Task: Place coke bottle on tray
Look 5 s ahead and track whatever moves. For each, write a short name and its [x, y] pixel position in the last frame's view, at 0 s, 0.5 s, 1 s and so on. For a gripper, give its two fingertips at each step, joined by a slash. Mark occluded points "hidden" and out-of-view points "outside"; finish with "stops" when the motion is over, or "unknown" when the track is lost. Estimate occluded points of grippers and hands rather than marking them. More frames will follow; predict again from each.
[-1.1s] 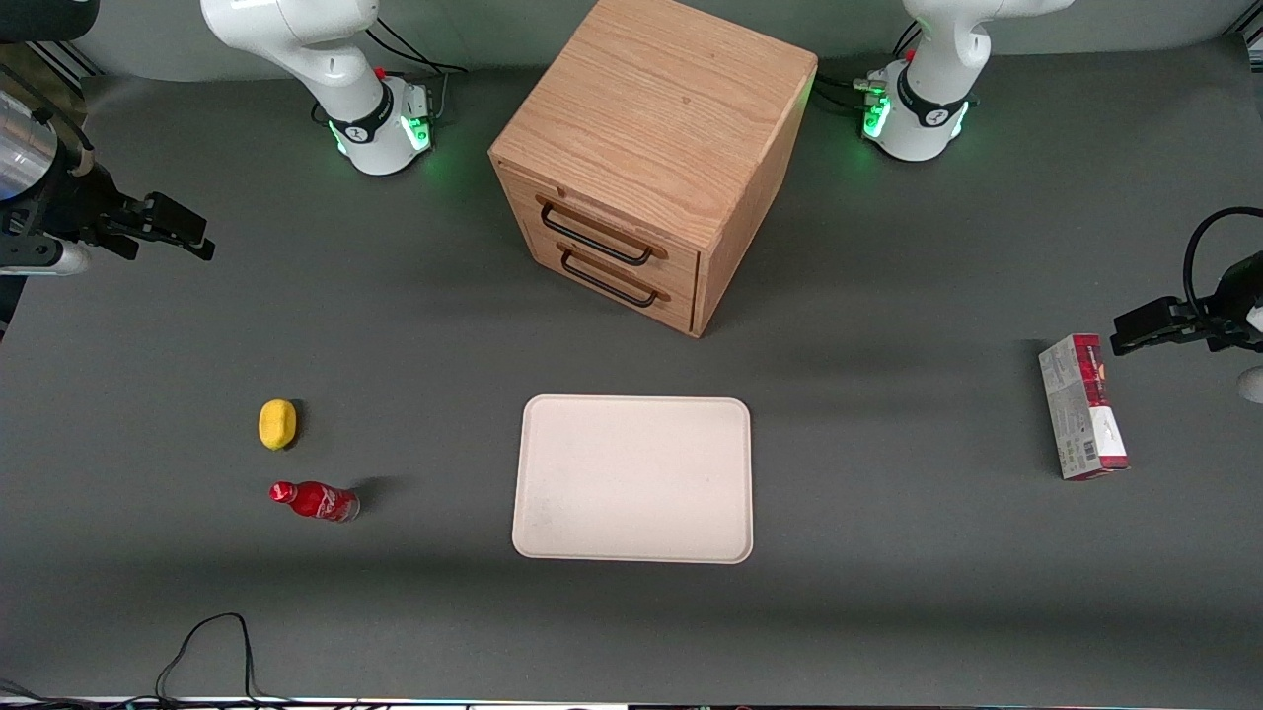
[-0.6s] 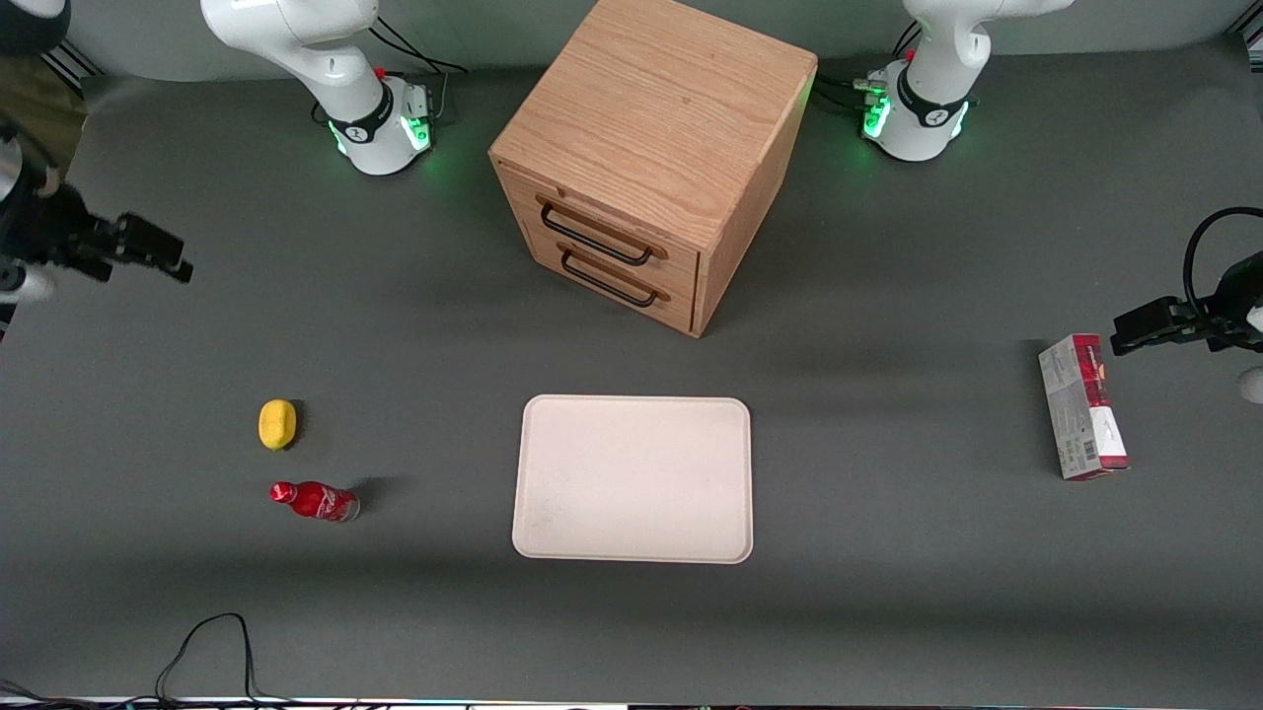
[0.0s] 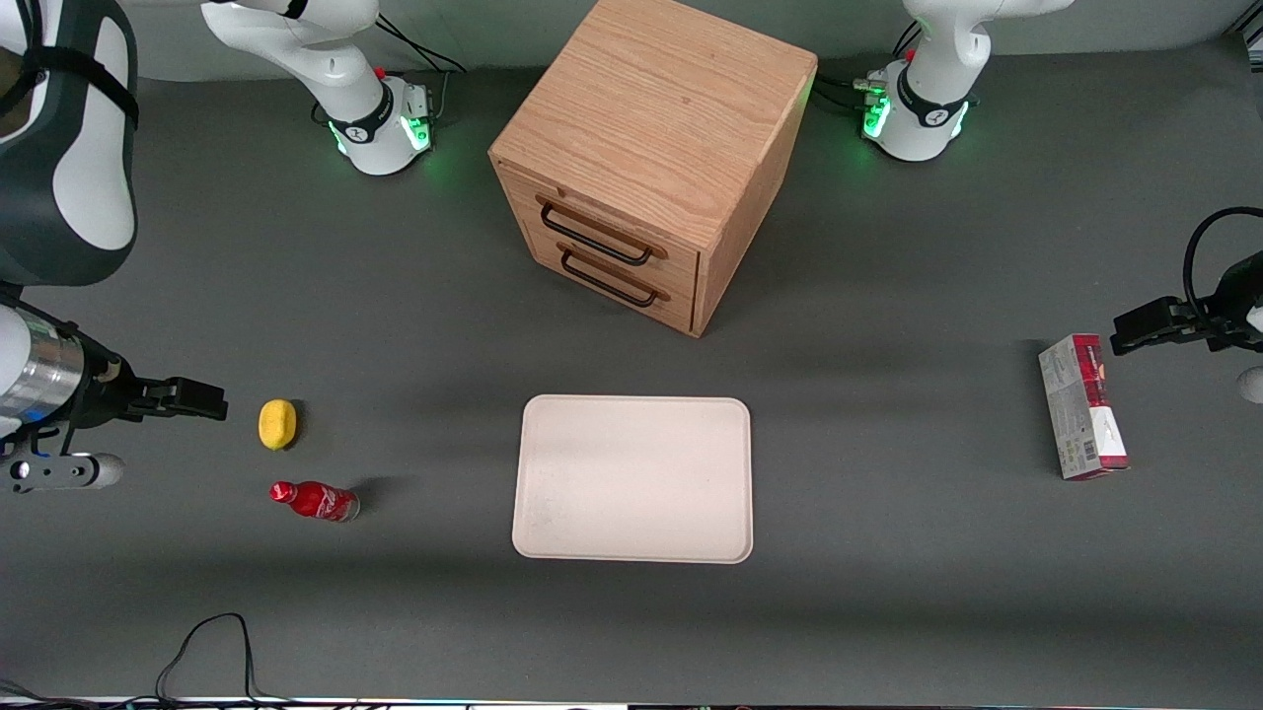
red coke bottle: [318, 501] [318, 501] [318, 501] [318, 501] [318, 501] [312, 505] [278, 454] [434, 436] [525, 487] [544, 506] [547, 509]
gripper: [144, 412]/[221, 411] [184, 468]/[251, 466] [237, 478]/[296, 476] [253, 489]/[310, 488] [275, 492]/[303, 491] [270, 494]/[290, 494] [230, 442]/[255, 437] [399, 421]/[425, 416] [492, 478]/[514, 472] [523, 499]/[543, 492] [506, 506]/[552, 491]

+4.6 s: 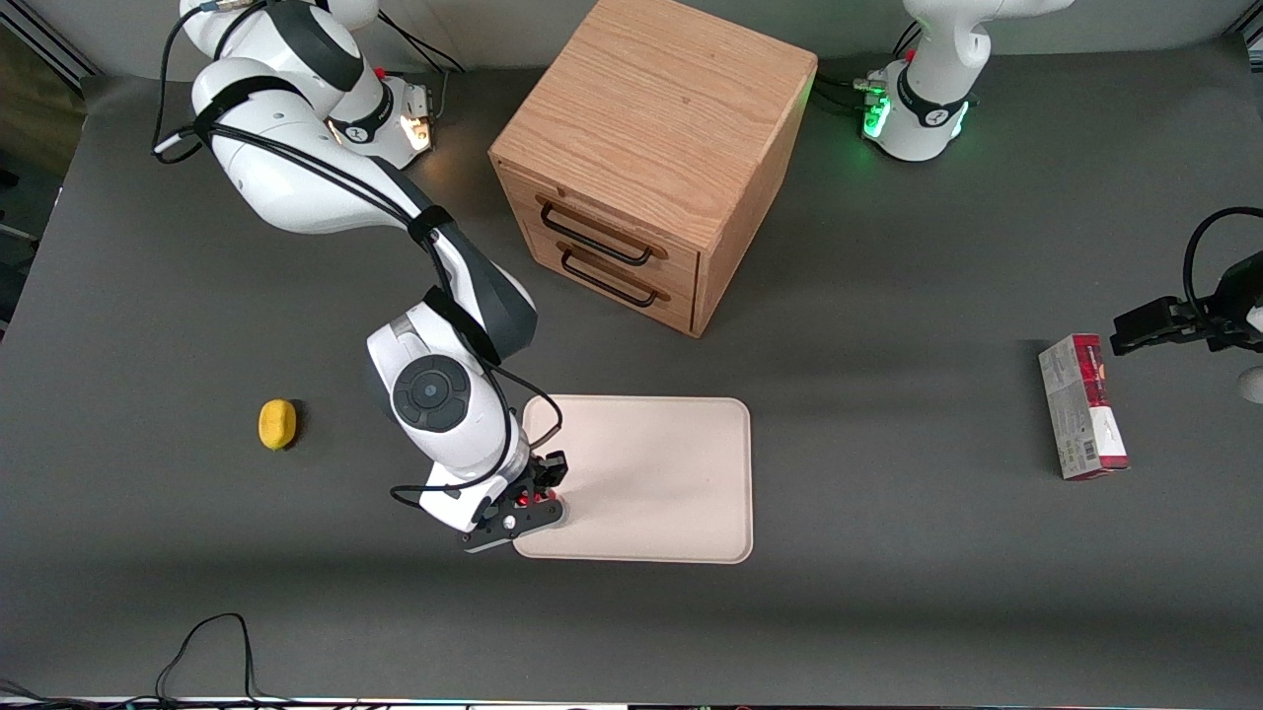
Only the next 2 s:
gripper: [522, 499]/[542, 493] [504, 507]/[556, 491] [477, 508]/[541, 491] [313, 435]/[382, 435] [187, 315]/[255, 323]

